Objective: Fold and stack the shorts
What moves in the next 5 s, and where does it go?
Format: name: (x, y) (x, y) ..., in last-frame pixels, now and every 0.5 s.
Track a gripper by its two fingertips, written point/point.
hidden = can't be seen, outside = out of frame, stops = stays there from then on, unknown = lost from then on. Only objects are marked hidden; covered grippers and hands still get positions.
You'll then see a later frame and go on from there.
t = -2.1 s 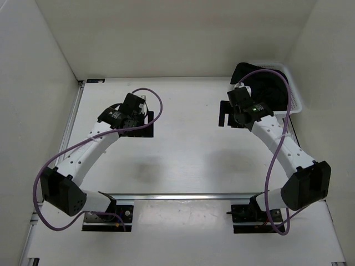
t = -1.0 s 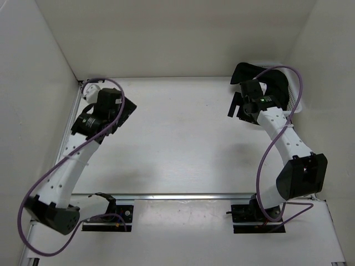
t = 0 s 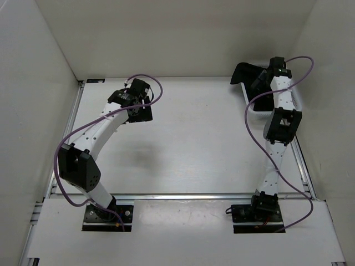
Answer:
black shorts: (262, 88) (261, 85) (255, 75) (212, 116) (198, 141) (187, 159) (181, 144) (175, 127) (174, 125) (172, 129) (172, 128)
robot's left gripper: (127, 122)/(145, 120) (130, 122)/(148, 120) (124, 121)/(143, 117) (105, 122)/(123, 113) (125, 136)/(143, 130) (148, 160)/(164, 156) (149, 144)/(149, 144) (126, 74)/(126, 74) (147, 151)/(153, 148) (129, 119)/(144, 110) (138, 128)/(138, 128)
robot's right gripper: (255, 92)/(268, 101) (263, 93)/(263, 93) (264, 36)/(264, 36) (182, 88)/(194, 86) (203, 125)/(222, 126) (193, 144)/(211, 145) (193, 126)/(193, 126) (207, 81)/(207, 81) (222, 143)/(240, 147) (193, 141)/(210, 140) (154, 170)/(166, 163)

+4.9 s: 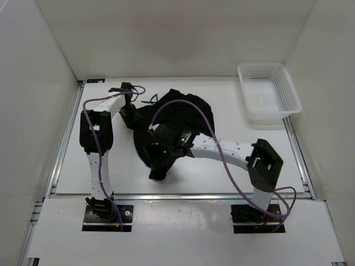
black shorts: (172, 129) (174, 124) (182, 113) (174, 138) (174, 138) (174, 136) (169, 122) (153, 94) (172, 89) (177, 74) (160, 102)
robot's left gripper: (135, 130)/(141, 127) (136, 121)/(136, 121) (139, 98)/(140, 98) (132, 145)/(139, 141) (126, 170)/(140, 159) (135, 164)/(136, 163) (131, 122)/(132, 122) (112, 74)/(113, 73) (119, 63)/(120, 62) (127, 49)/(127, 48) (119, 94)/(120, 93)
robot's right gripper: (153, 167)/(168, 159) (181, 148)/(181, 148) (219, 100)/(219, 100) (225, 151)/(232, 152) (219, 158)/(233, 169) (214, 154)/(223, 163) (217, 126)/(217, 126) (233, 82)/(233, 82) (248, 56)/(248, 56) (244, 38)/(244, 38) (223, 101)/(223, 101)

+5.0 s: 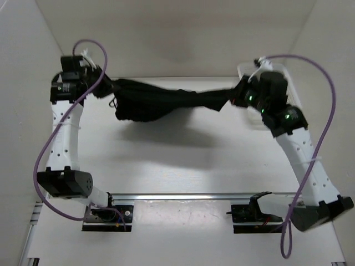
black shorts: (160, 100) (162, 150) (162, 151) (162, 151) (162, 151) (161, 151) (162, 151) (163, 150) (161, 149) (160, 147) (175, 141)
robot's left gripper: (119, 88)/(120, 87) (109, 143)/(123, 131) (108, 133)/(119, 124) (109, 138)/(119, 130) (114, 134)/(114, 134) (113, 133)/(113, 133) (112, 131)/(112, 131) (112, 130)/(112, 130) (111, 120)/(111, 120) (117, 112)/(117, 112) (121, 105)/(121, 105)
robot's right gripper: (226, 94)/(226, 94) (208, 162)/(226, 164) (194, 126)/(205, 127) (174, 108)/(185, 108) (176, 113)/(177, 113) (181, 111)/(181, 111) (199, 131)/(199, 131) (202, 139)/(216, 138) (188, 104)/(202, 104) (189, 110)/(190, 110) (215, 100)/(215, 100)

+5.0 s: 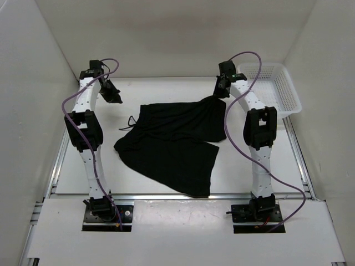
black shorts: (175, 141) (177, 140) (177, 141) (177, 141) (177, 140) (176, 138) (178, 123) (179, 112) (180, 108) stops
robot's left gripper: (122, 102)/(122, 102) (131, 103)/(132, 102) (109, 137)/(121, 127) (122, 151)/(124, 150) (122, 153)/(123, 153) (121, 150)/(122, 149) (129, 110)/(130, 110) (140, 90)/(140, 90) (132, 99)/(143, 89) (126, 110)/(139, 101) (142, 110)/(142, 110)
robot's right gripper: (216, 97)/(216, 97) (208, 95)/(224, 98) (212, 116)/(229, 119) (192, 184)/(207, 178) (195, 190)/(200, 188) (206, 181)/(206, 181) (221, 129)/(221, 129) (218, 94)/(218, 94) (214, 99)/(224, 99) (212, 115)/(225, 121) (207, 116)/(216, 121)

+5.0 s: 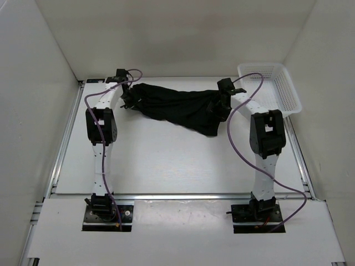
black shorts: (179, 108) (178, 114) (177, 132) (177, 133) (177, 133) (177, 133) (178, 134) (178, 135) (177, 136) (175, 138) (172, 140)
robot's left gripper: (142, 110)/(142, 110) (136, 123)/(137, 122) (131, 147)/(132, 146) (134, 147)/(135, 146) (135, 147)/(136, 146) (134, 147)/(136, 146) (134, 147)/(135, 146) (132, 144)/(134, 143) (131, 146)/(133, 145) (124, 159)/(133, 154) (112, 150)/(126, 140)
robot's right gripper: (207, 115)/(217, 121) (212, 124)/(212, 124) (220, 132)/(222, 132) (202, 124)/(212, 126) (210, 132)/(210, 132) (217, 130)/(217, 130) (223, 150)/(223, 150) (212, 148)/(230, 152) (210, 153)/(214, 155) (213, 155)/(214, 156) (216, 148)/(233, 153)

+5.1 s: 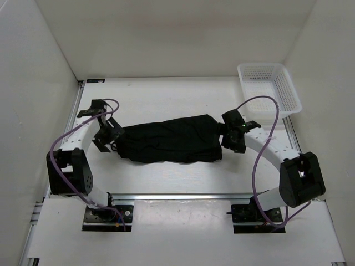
black shorts: (172, 141) (171, 141) (168, 140) (173, 140) (194, 142) (200, 144) (189, 146) (179, 147) (179, 147) (176, 148) (176, 149)
robot's left gripper: (111, 151)/(124, 140) (120, 158)/(129, 149) (120, 147)/(122, 145) (132, 122)/(135, 122) (182, 130)/(185, 130) (187, 130)/(190, 131) (145, 141)/(148, 141) (126, 157)/(144, 152) (119, 166)/(134, 156) (124, 178)/(137, 164) (126, 170)/(135, 157)
robot's right gripper: (216, 146)/(234, 151) (221, 145)/(239, 149) (222, 145)/(240, 149) (222, 146)/(241, 150) (228, 145)/(247, 149) (229, 151)/(248, 157) (215, 141)/(232, 146) (214, 143)/(232, 146) (212, 142)/(223, 145) (197, 141)/(213, 144) (198, 141)/(214, 144)

